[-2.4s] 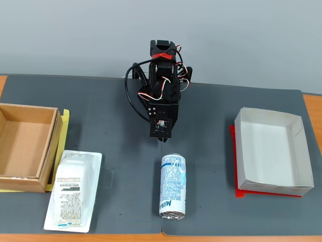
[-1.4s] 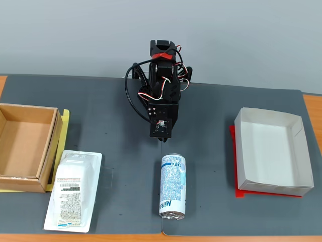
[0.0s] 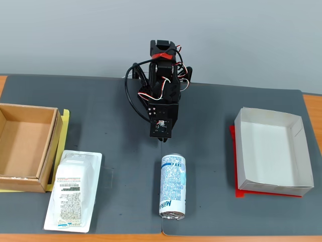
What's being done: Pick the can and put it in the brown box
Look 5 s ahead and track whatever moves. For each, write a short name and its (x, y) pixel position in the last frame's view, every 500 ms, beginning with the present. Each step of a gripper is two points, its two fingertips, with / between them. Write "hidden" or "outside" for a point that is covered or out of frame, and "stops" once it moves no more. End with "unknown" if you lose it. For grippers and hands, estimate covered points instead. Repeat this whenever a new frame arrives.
gripper: (162, 142)/(162, 142) (163, 141)/(163, 141) (177, 143)/(176, 143) (184, 162)/(184, 162) (192, 175)/(175, 176) (191, 179)/(167, 179) (190, 185)/(167, 185) (186, 188)/(164, 186) (187, 192)/(165, 190) (186, 192)/(171, 191) (186, 192)/(174, 191)

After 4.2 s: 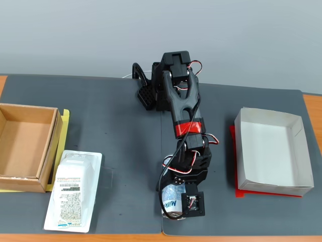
white and blue Milkis can: (175, 187) (174, 187) (173, 187) (140, 172) (86, 147) (31, 122) (11, 122) (3, 123) (9, 132) (20, 145) (16, 146)
gripper: (187, 192)/(165, 190) (186, 193)/(173, 192) (186, 187)/(174, 187) (158, 183)/(145, 184) (77, 139)/(63, 137) (28, 118)/(14, 112) (22, 130)/(8, 125) (6, 127)/outside (6, 128)/outside (19, 132)/(0, 120) (44, 114)/(44, 113)

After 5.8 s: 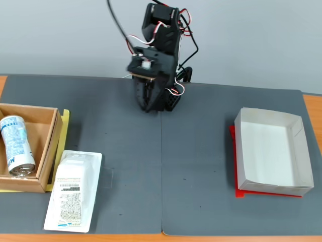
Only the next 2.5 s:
gripper: (146, 111)/(146, 110) (173, 116)/(172, 116) (169, 135)/(169, 135) (166, 151)/(166, 151) (162, 142)/(162, 142) (162, 142)/(162, 142)

